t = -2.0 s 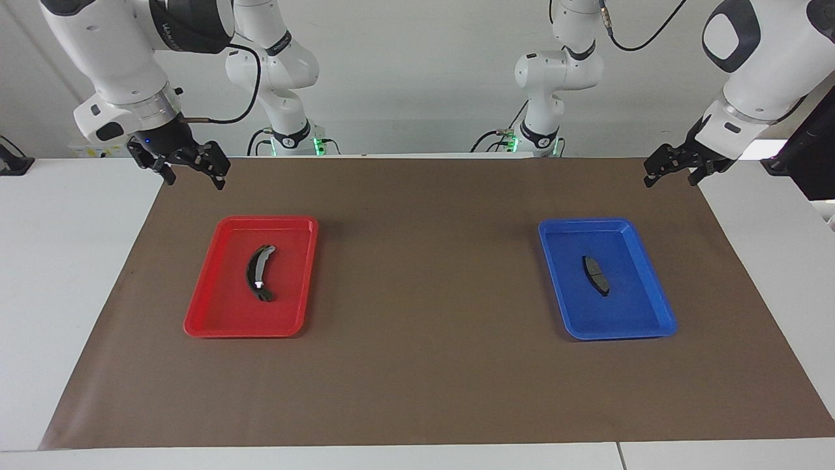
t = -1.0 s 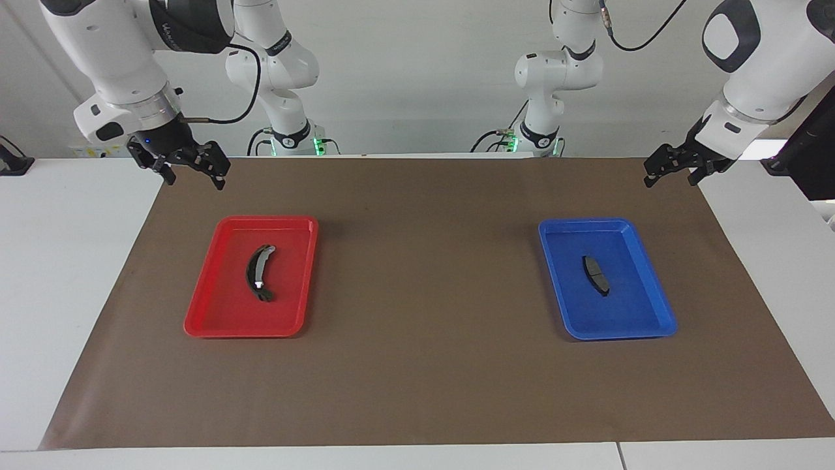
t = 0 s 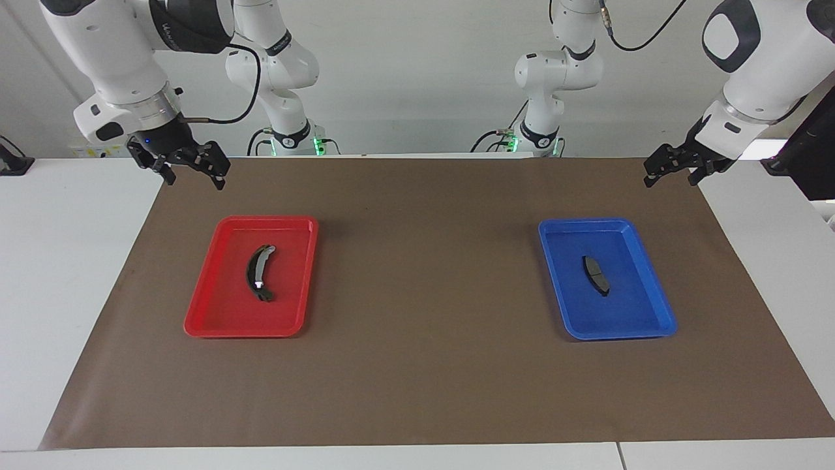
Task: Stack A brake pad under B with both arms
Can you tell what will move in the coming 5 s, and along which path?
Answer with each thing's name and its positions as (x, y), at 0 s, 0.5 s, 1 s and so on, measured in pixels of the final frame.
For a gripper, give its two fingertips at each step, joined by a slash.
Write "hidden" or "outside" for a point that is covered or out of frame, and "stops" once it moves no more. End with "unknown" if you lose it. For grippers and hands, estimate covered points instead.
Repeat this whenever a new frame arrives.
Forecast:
small dark brake pad: (596, 275) (596, 275) (596, 275) (596, 275) (596, 275) (596, 275) (596, 275) (596, 275) (599, 276) (569, 276) (495, 274)
robot's left gripper: (653, 181)/(694, 179) (653, 181)/(694, 179) (653, 181)/(694, 179) (653, 181)/(694, 179) (653, 181)/(694, 179) (650, 204)/(691, 202) (603, 253)/(639, 251) (583, 271)/(615, 269) (589, 272)/(603, 271) (580, 272)/(595, 272) (480, 267)/(495, 267)
robot's right gripper: (173, 181)/(219, 186) (173, 181)/(219, 185) (173, 181)/(219, 185) (173, 181)/(219, 185) (172, 181)/(218, 186) (172, 181)/(218, 186) (172, 181)/(218, 186) (172, 182)/(218, 187) (188, 211)/(232, 215) (224, 260)/(263, 257) (234, 274)/(269, 269)

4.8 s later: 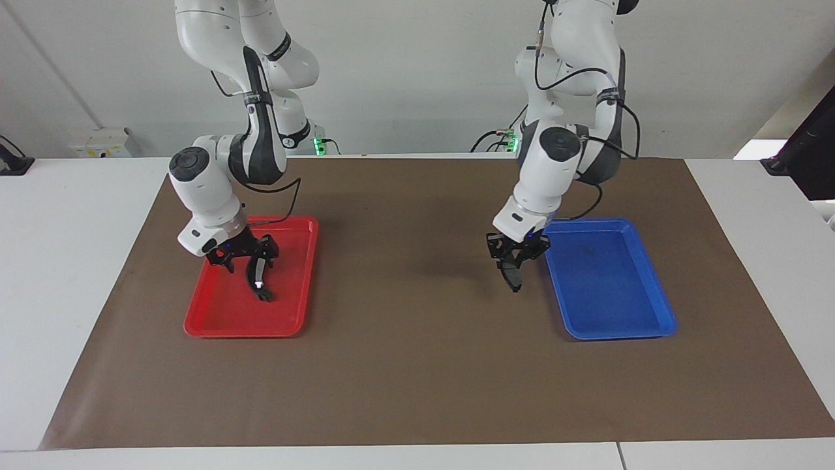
small dark brake pad: (510, 272) (462, 280) (442, 283) stops
curved black and silver brake shoe: (260, 273) (260, 273) (258, 272) (301, 272) (382, 278) (424, 278) (436, 279) stops
robot's left gripper: (501, 266)/(516, 266) (446, 274)/(461, 275) (424, 275)/(451, 276) (496, 263)/(531, 258) (611, 239)/(650, 239) (656, 196)/(699, 195) (662, 177)/(705, 176) stops
robot's right gripper: (233, 271)/(269, 266) (240, 277)/(267, 273) (244, 278)/(261, 276) (277, 274)/(294, 272) (377, 284)/(395, 282) (408, 282)/(424, 279) (421, 286)/(437, 283) (423, 286)/(438, 284) (423, 286)/(438, 284) (422, 287)/(439, 284) (406, 287)/(442, 282)

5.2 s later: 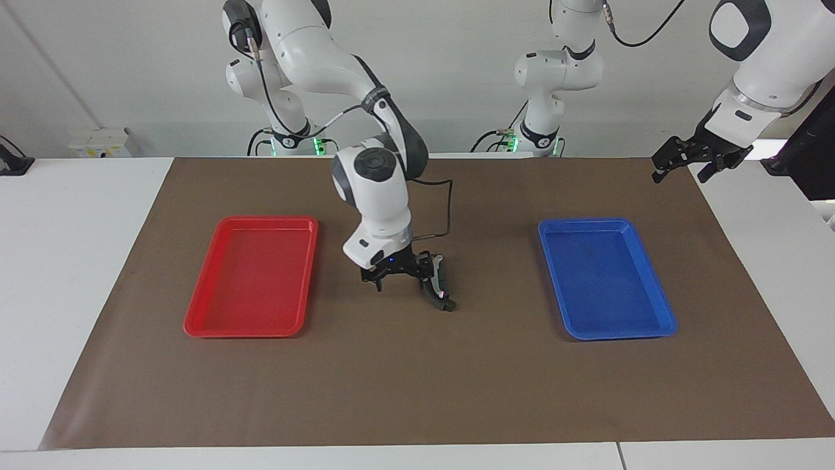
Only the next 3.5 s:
robot's right gripper: (380, 289)/(418, 287) (258, 271)/(298, 279) (177, 214)/(220, 220) (171, 181)/(218, 185) (174, 176)/(221, 181) stops

